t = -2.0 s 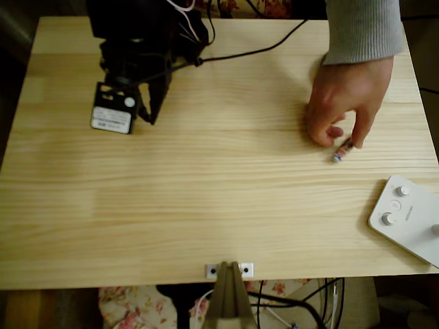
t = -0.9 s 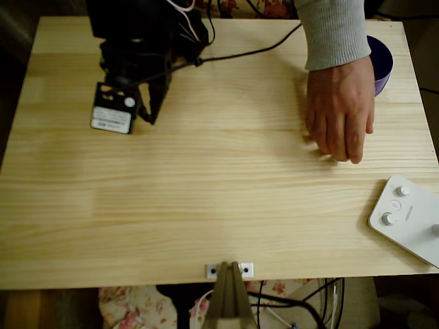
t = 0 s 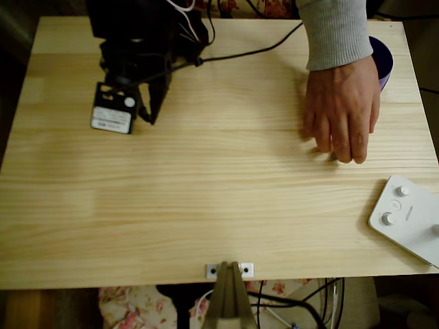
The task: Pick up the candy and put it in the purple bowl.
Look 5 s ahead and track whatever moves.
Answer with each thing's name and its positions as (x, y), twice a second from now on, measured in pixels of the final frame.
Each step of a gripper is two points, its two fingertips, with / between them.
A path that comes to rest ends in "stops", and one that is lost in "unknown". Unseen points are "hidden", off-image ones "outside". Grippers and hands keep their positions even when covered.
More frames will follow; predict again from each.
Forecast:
gripper: (152, 124)/(152, 124) (152, 124)/(152, 124) (152, 124)/(152, 124) (152, 124)/(152, 124) (152, 124)/(152, 124) (151, 124)/(151, 124) (156, 124)/(155, 124) (155, 124)/(155, 124) (156, 124)/(155, 124) (159, 124)/(158, 124) (162, 123)/(161, 123)

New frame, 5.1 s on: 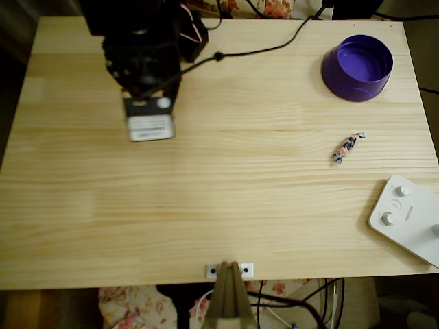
gripper: (166, 124)/(165, 124) (204, 126)/(203, 126) (253, 123)/(253, 125) (311, 129)/(315, 139) (333, 131)/(340, 145) (350, 136)/(359, 151) (349, 138)/(358, 154) (347, 140)/(356, 155) (344, 142)/(352, 156) (349, 141)/(354, 151) (350, 142)/(353, 149)

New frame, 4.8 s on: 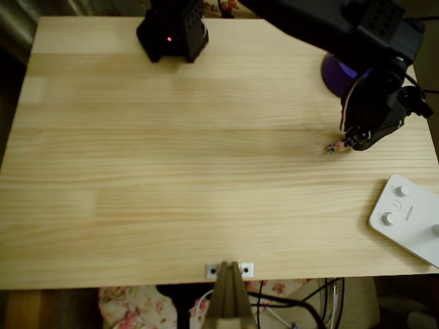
wrapped candy: (344, 145) (339, 146) (342, 80) (347, 41) (356, 41) (365, 42) (362, 57) (361, 66) stops
gripper: (350, 141)/(354, 148) (347, 143)/(350, 150) (348, 93)/(349, 102) (356, 14)/(359, 21) (375, 16)/(379, 23) (385, 28)/(389, 35) (382, 34)/(391, 48) (378, 42)/(381, 48) (346, 61)/(346, 61) (272, 107)/(272, 108) (192, 131)/(192, 131)

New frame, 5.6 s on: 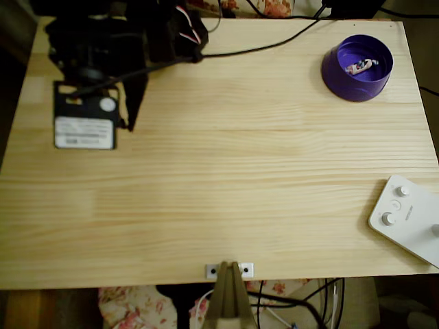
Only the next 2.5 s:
gripper: (131, 130)/(130, 130) (138, 119)/(138, 119) (150, 117)/(149, 117) stops

